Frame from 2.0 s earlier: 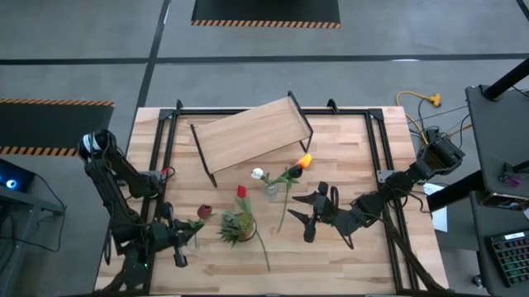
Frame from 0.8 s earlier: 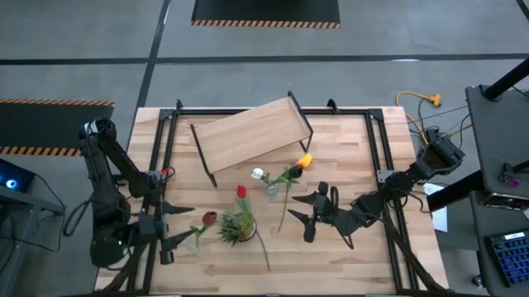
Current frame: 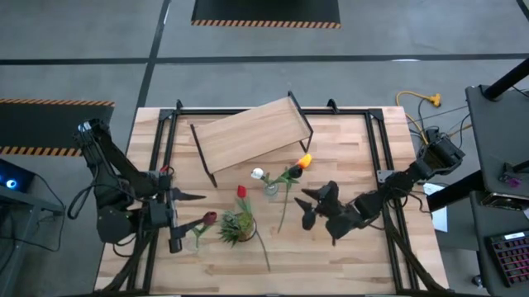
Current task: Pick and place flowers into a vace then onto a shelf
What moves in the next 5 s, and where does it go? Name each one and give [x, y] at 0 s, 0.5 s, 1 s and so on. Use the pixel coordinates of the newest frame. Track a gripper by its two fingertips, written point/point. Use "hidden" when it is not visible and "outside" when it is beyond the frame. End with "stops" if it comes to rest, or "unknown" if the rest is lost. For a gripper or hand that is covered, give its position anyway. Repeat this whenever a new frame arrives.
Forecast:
pink tulip: [288, 193] [288, 193] [288, 193] [288, 193] [288, 193] [291, 192] [299, 193] [317, 200] [312, 210] [297, 218] [288, 214]
robot's left gripper: [205, 197]/[208, 215] [202, 192]/[205, 210] [202, 192]/[205, 210] [202, 192]/[205, 210] [202, 192]/[205, 210] [202, 192]/[205, 210] [202, 192]/[205, 210] [202, 192]/[205, 210] [202, 192]/[205, 210] [204, 196]/[207, 214] [219, 206]/[221, 224]
robot's right gripper: [294, 196]/[301, 189] [289, 188]/[296, 184] [284, 184]/[296, 179] [284, 181]/[297, 177] [286, 182]/[297, 179] [293, 183]/[297, 181] [298, 188]/[298, 188] [312, 196]/[312, 196] [308, 213]/[308, 213] [290, 222]/[290, 222] [281, 216]/[281, 216]

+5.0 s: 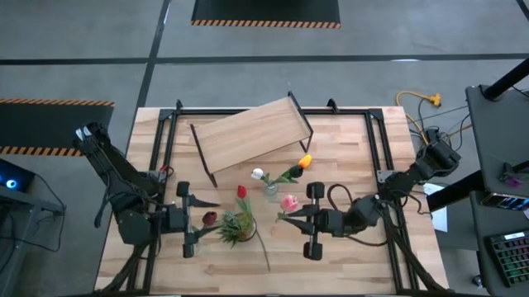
pink tulip: [288, 214] [288, 212] [274, 202] [261, 194] [253, 188] [252, 193] [250, 195] [245, 197] [229, 205] [194, 223] [191, 227]
robot's left gripper: [219, 206]/[221, 224] [233, 201]/[232, 220] [247, 209]/[242, 228] [248, 199]/[246, 218] [249, 195]/[247, 215] [250, 189]/[250, 206] [250, 196]/[250, 197] [242, 197]/[242, 197] [215, 213]/[215, 213] [187, 231]/[187, 231] [193, 237]/[193, 237]
robot's right gripper: [281, 216]/[281, 216] [281, 215]/[281, 215] [267, 205]/[267, 205] [256, 206]/[256, 206] [249, 194]/[249, 194] [248, 199]/[248, 199] [248, 199]/[248, 199] [251, 201]/[251, 193] [260, 219]/[259, 205] [266, 219]/[268, 205] [267, 217]/[269, 203]

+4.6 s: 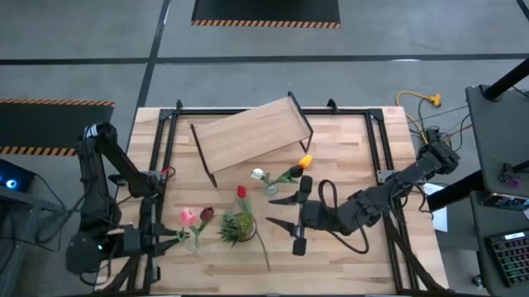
pink tulip: [188, 227] [192, 227] [194, 228] [195, 228] [195, 228] [195, 228] [195, 228] [199, 239] stops
robot's left gripper: [188, 234]/[188, 234] [195, 236]/[195, 236] [198, 234]/[198, 234] [197, 235]/[197, 235] [197, 236]/[197, 236] [197, 236]/[197, 236] [197, 235]/[197, 236] [189, 225]/[190, 243] [195, 181]/[196, 202] [201, 145]/[205, 163] [193, 147]/[194, 163]
robot's right gripper: [266, 217]/[268, 203] [267, 217]/[269, 203] [267, 217]/[269, 204] [286, 222]/[288, 211] [305, 206]/[304, 198] [332, 181]/[332, 174] [331, 180]/[330, 174] [332, 179]/[331, 173] stops

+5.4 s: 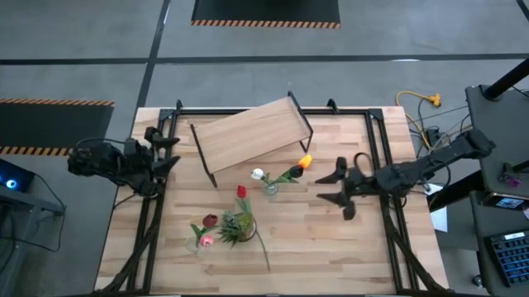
bright red tulip: [251, 220] [251, 220] [251, 220] [251, 220] [251, 220] [259, 221] [270, 222] [280, 223] stops
robot's right gripper: [316, 195]/[315, 183] [289, 220]/[291, 208] [269, 243]/[274, 231] [255, 243]/[262, 233] [257, 245]/[263, 235] [261, 244]/[265, 237] [271, 242]/[271, 242] [300, 235]/[300, 235] [299, 237]/[301, 235] [279, 223]/[285, 214] [278, 224]/[283, 214]

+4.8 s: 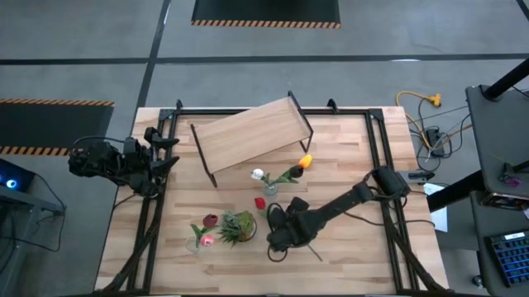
bright red tulip: [282, 224] [282, 224] [283, 225] [289, 229] [282, 236] [274, 243] [262, 257] [242, 216] [237, 198] [236, 189] [236, 184]
robot's left gripper: [183, 145]/[184, 161] [183, 145]/[184, 161] [183, 145]/[184, 161] [183, 145]/[184, 161] [183, 145]/[184, 161] [183, 146]/[183, 161] [183, 147]/[183, 163] [187, 163]/[183, 180] [201, 176]/[195, 195] [232, 184]/[226, 203] [237, 179]/[232, 200]
robot's right gripper: [278, 224]/[284, 214] [277, 226]/[282, 216] [282, 225]/[282, 225] [287, 229]/[287, 229] [288, 225]/[288, 224] [275, 243]/[275, 242] [264, 253]/[264, 253] [242, 216]/[242, 216] [237, 197]/[237, 197] [235, 190]/[235, 190] [236, 184]/[236, 184]

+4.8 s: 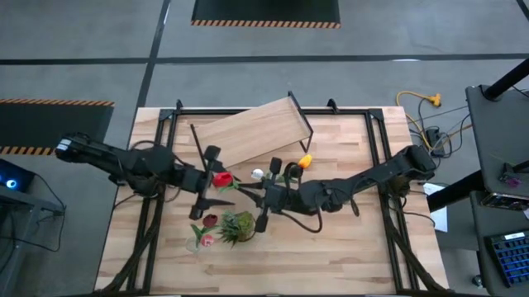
bright red tulip: [236, 185] [236, 183] [236, 181] [227, 175] [205, 163] [199, 157] [188, 144] [180, 138] [179, 145] [179, 157] [182, 176]
robot's left gripper: [238, 182]/[232, 202] [237, 177]/[233, 198] [240, 175]/[239, 182] [233, 174]/[233, 174] [210, 162]/[210, 162] [207, 159]/[207, 159] [195, 146]/[195, 146] [185, 138]/[185, 138] [189, 146]/[189, 146] [190, 157]/[190, 157] [197, 180]/[197, 180]
robot's right gripper: [236, 186]/[236, 185] [236, 185]/[236, 185] [237, 184]/[237, 183] [248, 185]/[250, 177] [276, 191]/[279, 179] [296, 205]/[298, 193] [313, 215]/[311, 208] [323, 177]/[323, 175] stops

